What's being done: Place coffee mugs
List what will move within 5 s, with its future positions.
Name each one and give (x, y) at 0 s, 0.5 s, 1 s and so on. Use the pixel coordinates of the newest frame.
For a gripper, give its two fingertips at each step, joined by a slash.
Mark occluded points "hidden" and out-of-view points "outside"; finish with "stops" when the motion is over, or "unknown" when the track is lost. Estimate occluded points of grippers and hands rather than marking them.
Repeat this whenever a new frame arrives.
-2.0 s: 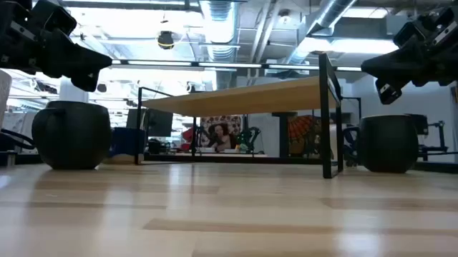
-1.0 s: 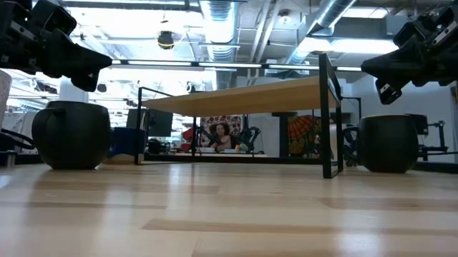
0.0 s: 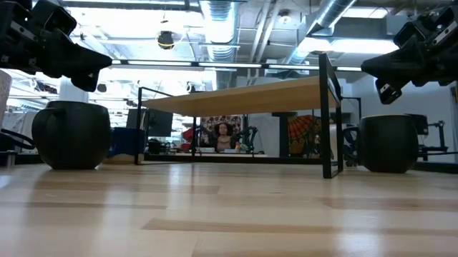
round black mug: (72, 135) (72, 135) (72, 135) (72, 135) (72, 135) (72, 135) (72, 135) (72, 135) (72, 135) (73, 122) (75, 106)
robot's left gripper: (108, 61)/(108, 61) (108, 61)/(108, 61) (108, 61)/(108, 61) (108, 61)/(108, 61) (108, 61)/(108, 61) (108, 61)/(108, 61) (118, 52)/(118, 52) (122, 57)/(120, 49) (99, 95)/(101, 88) (79, 132)/(80, 132) (84, 106)/(84, 106)

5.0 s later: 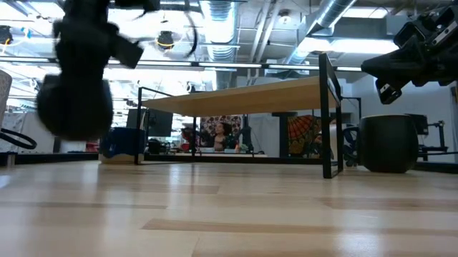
round black mug: (75, 106) (171, 42) (193, 45) (196, 67) (199, 79) (199, 81) stops
robot's left gripper: (84, 106)/(84, 106) (191, 23)/(191, 23) (217, 67)/(217, 67) (210, 73)/(210, 73) (212, 84)/(212, 83) (209, 88)/(212, 86) (212, 85)/(217, 81) (214, 65)/(219, 60) (214, 16)/(218, 9) outside outside
robot's right gripper: (363, 67)/(361, 70) (363, 67)/(361, 70) (363, 67)/(361, 70) (363, 67)/(361, 70) (363, 67)/(361, 70) (363, 67)/(361, 70) (363, 67)/(361, 70) (363, 67)/(361, 70) (363, 67)/(361, 70) (363, 67)/(361, 70) (359, 56)/(357, 59)

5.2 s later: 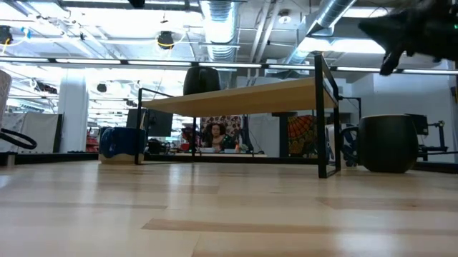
white mug with blue flowers: (345, 146) (345, 146) (345, 146) (342, 133) (336, 111) (324, 91) (286, 81) (247, 70) (241, 72) (237, 75) (236, 75)
robot's right gripper: (359, 23)/(358, 27) (353, 73)/(359, 76) (354, 116)/(367, 117) (346, 124)/(358, 126) (348, 139)/(356, 140) (331, 82)/(333, 83) (272, 45)/(274, 46) (250, 66)/(251, 67) (249, 75)/(252, 76) (241, 71)/(246, 73) (245, 61)/(250, 63)

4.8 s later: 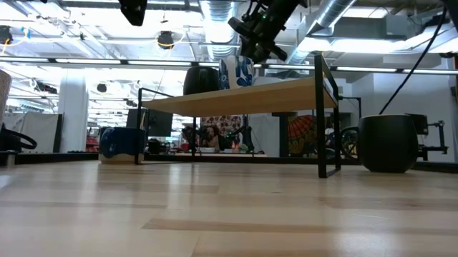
blue mug with tan base: (122, 146) (122, 146) (122, 146) (122, 146) (122, 146) (122, 146) (122, 146) (122, 146) (120, 146) (102, 139) (92, 94)
robot's left gripper: outside outside outside (179, 20)/(181, 15) (117, 70)/(121, 71) (110, 103)/(112, 105) (103, 110)/(98, 114) (105, 129)/(98, 133) (107, 134)/(102, 136) (84, 131)/(84, 131) (84, 81)/(84, 81)
robot's right gripper: (240, 67)/(244, 69) (281, 49)/(286, 50) (318, 54)/(322, 56) (307, 41)/(311, 44) (307, 42)/(310, 45) (304, 48)/(307, 50) (300, 51)/(303, 53) stops

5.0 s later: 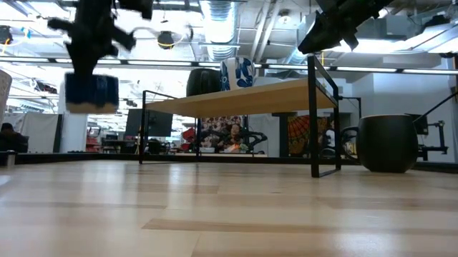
blue mug with tan base: (92, 94) (147, 54) (158, 68) (167, 79) stops
robot's left gripper: (84, 81)/(84, 81) (138, 42)/(137, 42) (158, 62)/(158, 62) (158, 71)/(158, 71) (163, 72)/(161, 72) (172, 71)/(168, 72) (162, 70)/(158, 72) (172, 37)/(170, 34) (184, 16)/(183, 8) (162, 31)/(162, 22) (152, 62)/(155, 61)

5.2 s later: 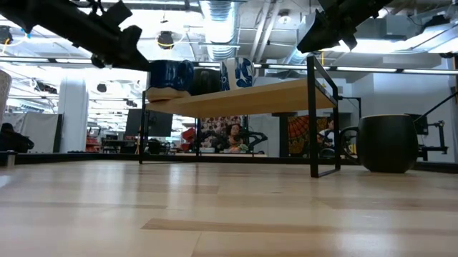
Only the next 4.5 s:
robot's left gripper: (153, 68)/(153, 68) (157, 80)/(157, 80) (157, 50)/(157, 50) (150, 12)/(150, 12) (146, 23)/(146, 23) (140, 19)/(140, 19) (140, 19)/(140, 19) (140, 19)/(140, 19) (140, 17)/(140, 17) (140, 15)/(140, 15)
robot's right gripper: (298, 48)/(301, 51) (298, 48)/(301, 51) (302, 51)/(305, 53) (307, 43)/(309, 46) (319, 35)/(321, 38) (324, 37)/(325, 40) (322, 33)/(323, 36) (322, 33)/(323, 36) (320, 5)/(320, 9) (349, 35)/(356, 41)

